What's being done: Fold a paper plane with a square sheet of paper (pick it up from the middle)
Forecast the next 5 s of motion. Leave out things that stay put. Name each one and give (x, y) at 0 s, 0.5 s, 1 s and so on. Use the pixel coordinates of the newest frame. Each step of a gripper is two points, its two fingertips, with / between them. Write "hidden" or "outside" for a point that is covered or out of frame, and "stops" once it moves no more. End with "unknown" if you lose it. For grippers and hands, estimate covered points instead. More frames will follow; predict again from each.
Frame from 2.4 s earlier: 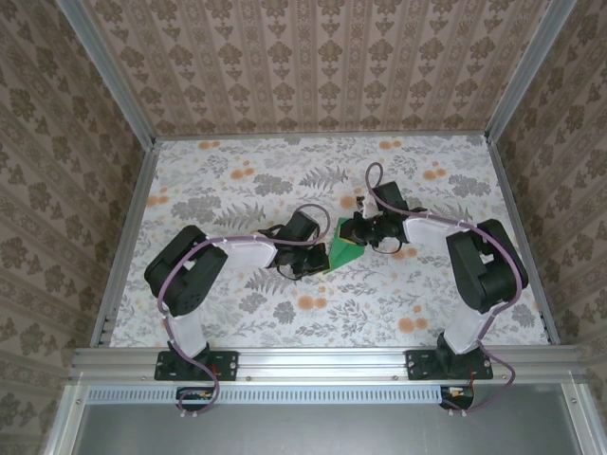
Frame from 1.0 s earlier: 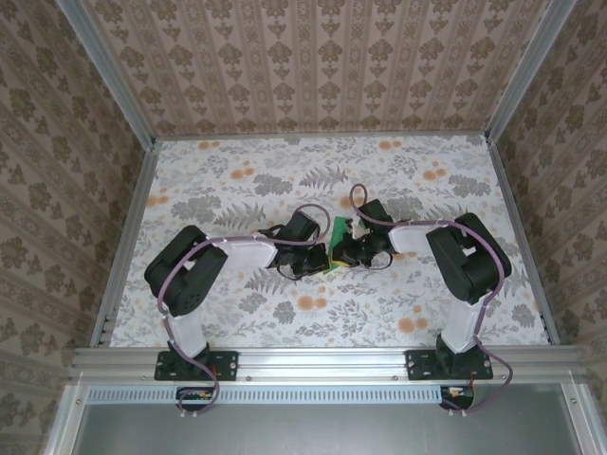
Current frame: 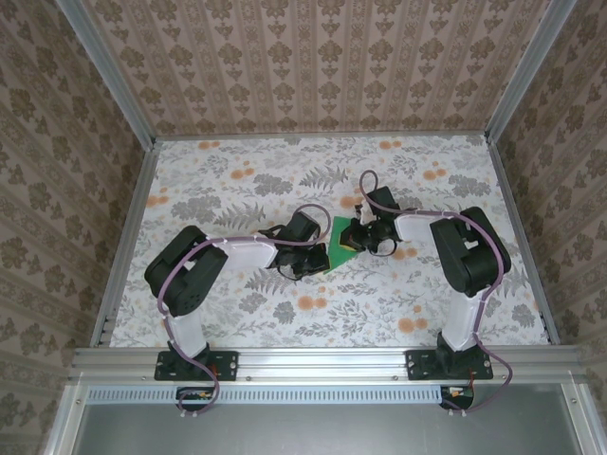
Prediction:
robot's left gripper: (326, 268)/(326, 268) (326, 268)/(326, 268) (335, 253)/(338, 252) (339, 251)/(341, 250) (334, 259)/(335, 259) (328, 268)/(330, 268) (325, 272)/(326, 272) (320, 279)/(321, 279) (335, 246)/(336, 246) (335, 258)/(335, 258) (331, 264)/(331, 264)

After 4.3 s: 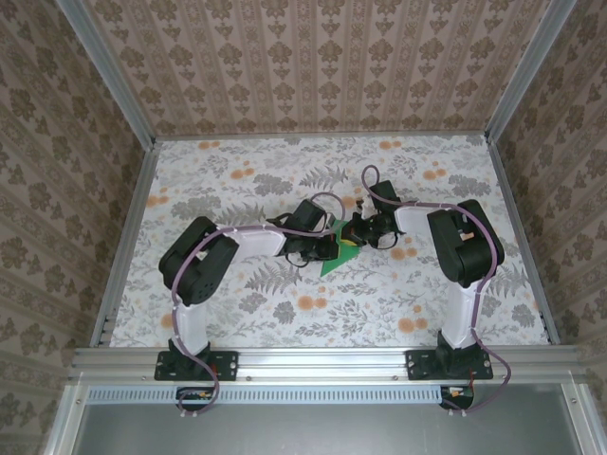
green folded paper: (340, 245) (340, 245) (340, 245) (340, 245) (340, 245) (342, 244) (342, 244) (340, 244) (339, 242) (332, 233) (320, 223)
robot's left gripper: (336, 255)/(336, 255) (333, 262)/(333, 262) (328, 267)/(328, 267) (324, 271)/(325, 271) (320, 274)/(320, 274) (310, 279)/(314, 280) (322, 254)/(329, 253) (321, 251)/(328, 250) (312, 251)/(322, 248) (294, 247)/(314, 236) (315, 230)/(320, 224)
robot's right gripper: (341, 240)/(342, 240) (341, 240)/(342, 240) (342, 240)/(342, 241) (342, 240)/(342, 241) (342, 240)/(342, 241) (340, 238)/(343, 240) (349, 226)/(357, 232) (345, 239)/(353, 244) (336, 236)/(339, 239) (328, 224)/(328, 225) (320, 216)/(321, 217)

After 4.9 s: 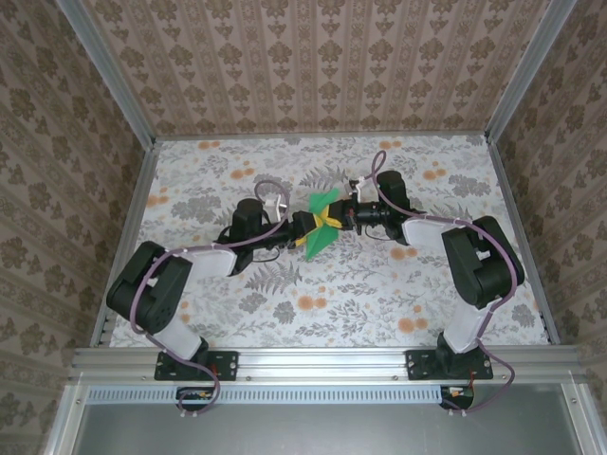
green folded paper: (322, 223) (312, 222) (302, 220) (292, 228) (292, 242) (294, 245) (297, 245) (313, 247) (319, 248) stops
robot's left gripper: (312, 232)/(320, 223) (317, 229)/(318, 227) (307, 233)/(309, 232) (275, 230)/(279, 230) (296, 239)/(315, 239) (245, 230)/(274, 220) (230, 242)/(259, 229) (233, 243)/(262, 230) (242, 246)/(268, 231) (268, 252)/(290, 238) (287, 256)/(304, 243)
robot's right gripper: (321, 217)/(321, 217) (321, 217)/(322, 220) (339, 210)/(350, 222) (358, 223)/(377, 233) (361, 232)/(379, 242) (303, 256)/(315, 258) (290, 266)/(302, 265) (321, 272)/(333, 269) (310, 256)/(324, 256) (317, 253)/(331, 254) (323, 252)/(336, 255)

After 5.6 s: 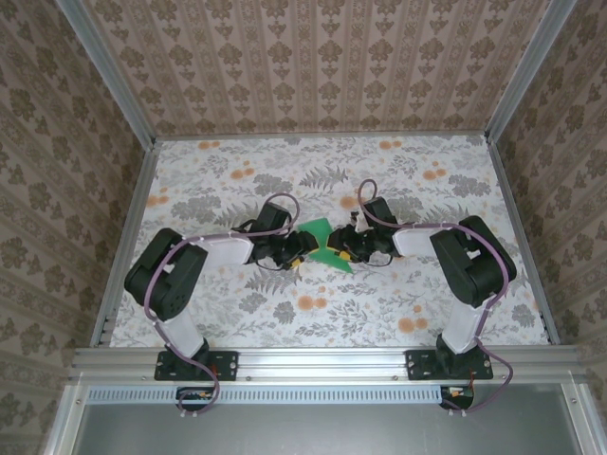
green folded paper: (323, 245) (324, 244) (323, 243) (318, 239) (316, 239) (313, 240) (309, 241) (308, 246) (307, 253) (307, 258) (306, 260)
robot's left gripper: (303, 259)/(316, 249) (311, 254)/(317, 248) (316, 247)/(316, 247) (313, 241)/(313, 241) (311, 245)/(311, 244) (305, 245)/(306, 244) (287, 238)/(297, 227) (292, 245)/(302, 236) (296, 242)/(303, 235) (294, 248)/(301, 242) (295, 249)/(301, 245)
robot's right gripper: (327, 246)/(336, 253) (329, 245)/(336, 252) (328, 241)/(342, 243) (320, 267)/(334, 255) (316, 259)/(326, 247) (315, 250)/(319, 245) (315, 251)/(318, 247) (310, 257)/(314, 254) (309, 259)/(310, 258) (306, 262)/(306, 262) (303, 264)/(305, 264)

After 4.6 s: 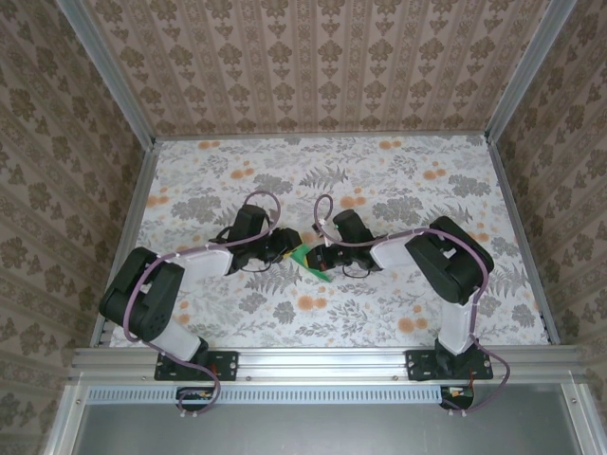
robot's left gripper: (294, 248)/(301, 242) (296, 250)/(301, 246) (295, 253)/(300, 249) (295, 254)/(300, 250) (296, 254)/(301, 250) (300, 253)/(305, 248) (300, 258)/(304, 255) stops
robot's right gripper: (305, 262)/(305, 262) (303, 264)/(305, 264) (303, 264)/(307, 264) (309, 267)/(313, 266) (312, 270)/(314, 270) (312, 272)/(314, 272) (311, 272)/(316, 272) (316, 276)/(319, 276) (320, 277)/(323, 276) (319, 272)/(325, 271) (322, 277)/(324, 277)

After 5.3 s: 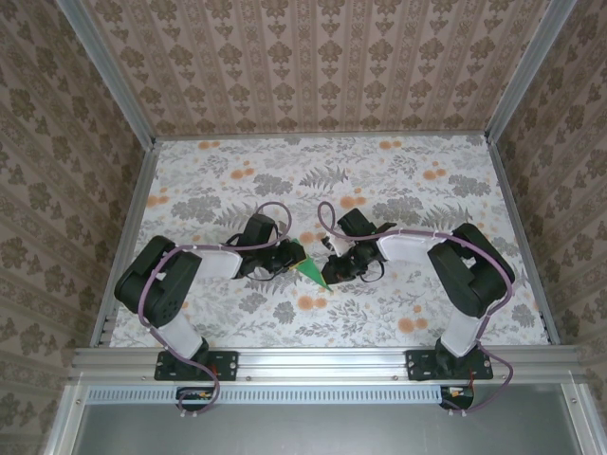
robot's right gripper: (323, 282)/(326, 282) (323, 282)/(326, 282) (324, 288)/(324, 288) (321, 282)/(325, 281) (322, 284)/(324, 284) (324, 288)/(325, 288) (321, 281)/(327, 280) (322, 292)/(326, 291) (323, 295)/(327, 295) (317, 282)/(321, 281) (310, 288)/(313, 287)

